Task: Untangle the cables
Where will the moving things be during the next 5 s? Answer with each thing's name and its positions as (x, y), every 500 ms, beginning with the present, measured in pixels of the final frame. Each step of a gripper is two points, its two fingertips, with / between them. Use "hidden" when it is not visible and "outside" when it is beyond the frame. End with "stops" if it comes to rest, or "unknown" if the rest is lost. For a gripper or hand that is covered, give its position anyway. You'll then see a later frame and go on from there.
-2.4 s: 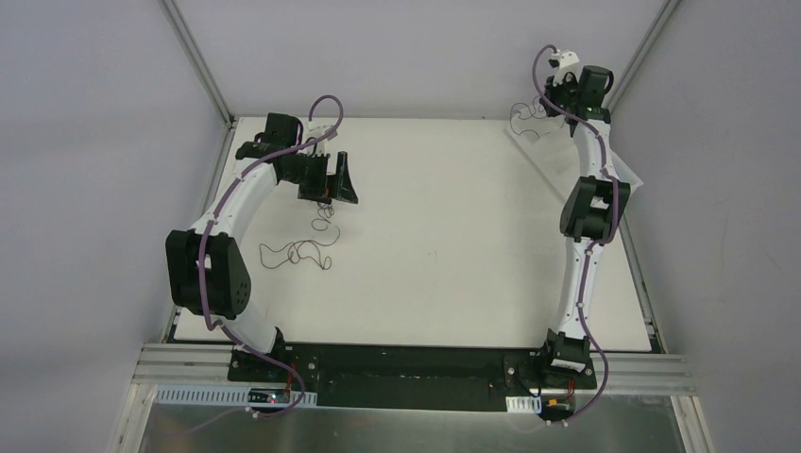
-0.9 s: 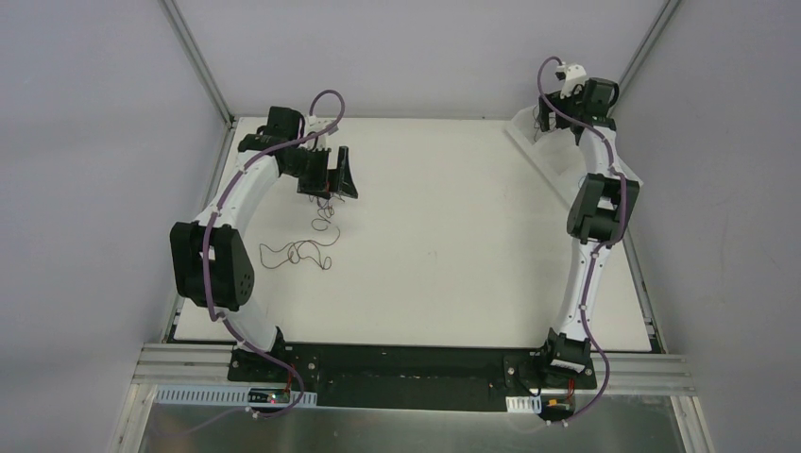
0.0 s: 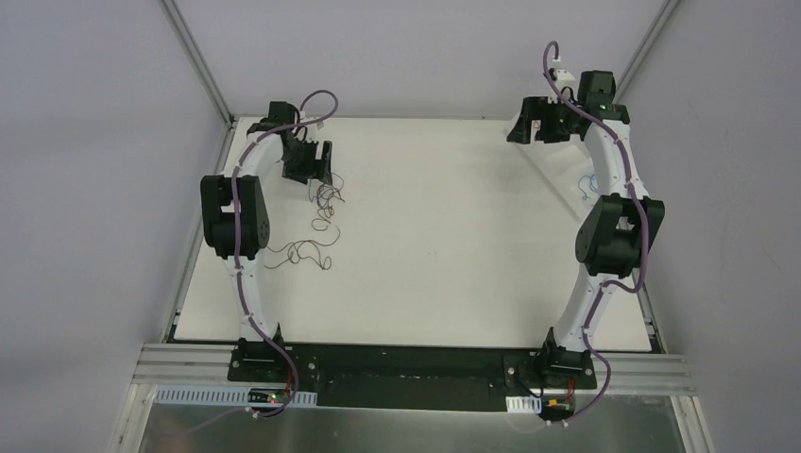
purple cable: (327, 189) (325, 184) (327, 170) (374, 142) (400, 131) (394, 138) (368, 102) (339, 60) (389, 115) (453, 201) (462, 232)
brown cable: (324, 208) (324, 207) (329, 205) (398, 201) (415, 197) (383, 192) (401, 191) (403, 229) (407, 272) stops
robot's left gripper: (308, 181)/(332, 183) (310, 168)/(320, 175) (319, 137)/(320, 137) (355, 43)/(356, 43) (392, 87)/(392, 87) (384, 97)/(384, 97) (370, 75)/(370, 75) outside (375, 67)/(375, 68) (470, 171)/(470, 172) (433, 172)/(455, 176)
robot's right gripper: (508, 139)/(535, 137) (506, 146)/(531, 145) (505, 145)/(529, 147) (488, 140)/(510, 140) (411, 183)/(423, 167) (371, 193)/(388, 172) (386, 166)/(386, 166) (397, 240)/(397, 240) (411, 209)/(424, 192) (513, 196)/(534, 197) (489, 210)/(511, 205)

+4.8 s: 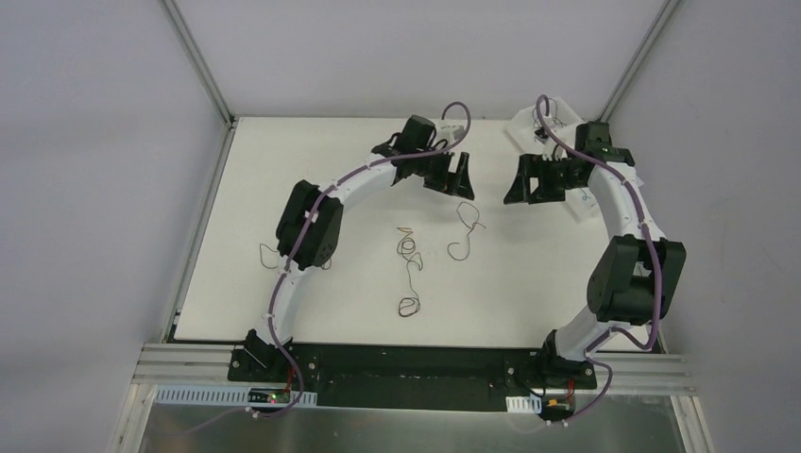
purple cable: (466, 230) (456, 236) (456, 237) (455, 238) (452, 234) (476, 190) (518, 137) (534, 125) (539, 125) (542, 125) hidden
robot's left gripper: (453, 191)/(473, 195) (397, 148)/(418, 153) (393, 165)/(415, 170) (392, 165)/(414, 170) (392, 165)/(414, 170) (388, 163)/(409, 167) (381, 163)/(402, 166) (372, 162)/(394, 162) (372, 166)/(394, 165) (369, 172)/(391, 170) (322, 170)/(343, 164)
robot's right gripper: (504, 201)/(526, 201) (475, 226)/(491, 210) (474, 248)/(473, 220) (468, 244)/(461, 216) (458, 239)/(457, 236) (483, 175)/(483, 174) (533, 115)/(533, 115) (550, 101)/(550, 101) (546, 120)/(558, 107) (523, 123)/(548, 101) (448, 261)/(453, 236)

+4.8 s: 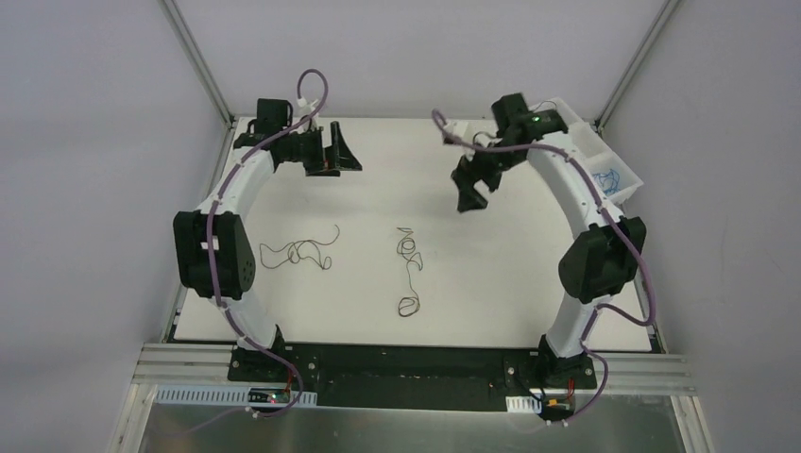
brown cable: (408, 269) (408, 269) (403, 270) (413, 247) (472, 153) (543, 140) (568, 141) (566, 151) (560, 155) stops
brown cable: (300, 252) (300, 252) (300, 252) (300, 252) (300, 252) (300, 252) (300, 252) (300, 252) (300, 252) (299, 253) (382, 235)
robot's left gripper: (341, 171)/(362, 166) (318, 186)/(340, 179) (314, 192)/(337, 187) (313, 192)/(337, 186) (314, 182)/(337, 176) (315, 182)/(337, 175) (315, 180)/(337, 172) (313, 182)/(337, 175) (278, 229)/(300, 248) (282, 237)/(295, 259) (372, 240)/(372, 240)
robot's right gripper: (461, 209)/(470, 183) (422, 271)/(424, 242) (404, 258)/(405, 236) (424, 239)/(424, 238) (489, 142)/(490, 141) (562, 132)/(562, 132) (581, 144)/(581, 144) (578, 135)/(594, 140) (553, 138)/(580, 145) (535, 155)/(560, 164) (539, 155)/(564, 163)

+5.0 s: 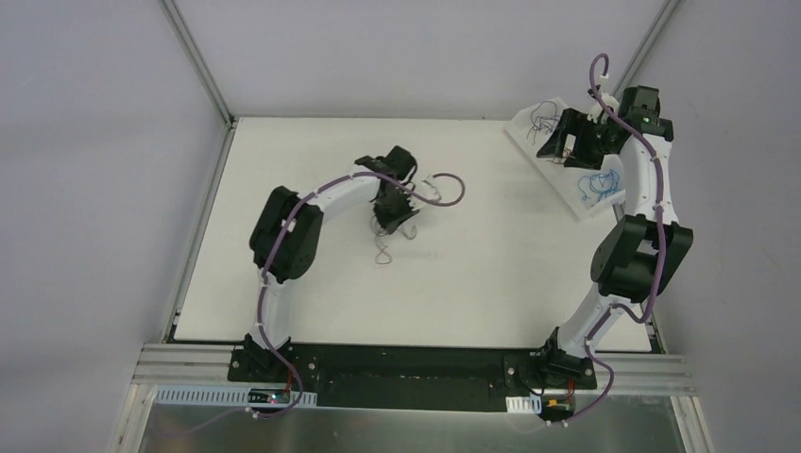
brown cable: (389, 234) (421, 220) (437, 213) (438, 212) (439, 211) (442, 215) (456, 199) (468, 201) (472, 209) (471, 211) (468, 217)
robot's left gripper: (390, 229)/(391, 232) (376, 178)/(401, 188) (333, 187)/(359, 188) stops
robot's right gripper: (538, 154)/(564, 163) (497, 183)/(523, 183) (446, 213)/(461, 191) (441, 229)/(444, 203) (437, 212)/(437, 208) (442, 217)/(442, 217) (462, 171)/(462, 171) (471, 191)/(471, 191) (473, 214)/(491, 196) (469, 208)/(486, 194) (477, 213)/(478, 213)

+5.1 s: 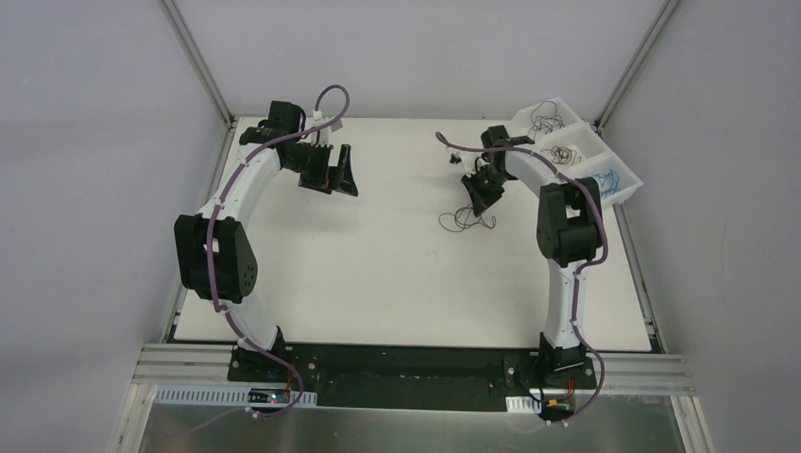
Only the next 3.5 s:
brown cable: (467, 219) (507, 144) (559, 109) (566, 127) (566, 143) (567, 149) (568, 150) hidden
robot's left gripper: (332, 190)/(357, 192) (332, 186)/(357, 190) (332, 187)/(358, 190) (330, 190)/(356, 194) (327, 194)/(353, 198) (326, 192)/(352, 197) (309, 163)/(339, 170) (297, 186)/(330, 186)
robot's right gripper: (477, 214)/(477, 214) (517, 135)/(517, 135) (572, 97)/(572, 97) (580, 115)/(580, 115) (572, 146)/(578, 140) (563, 143)/(586, 126) (562, 111)/(597, 100) (483, 203)/(511, 206)

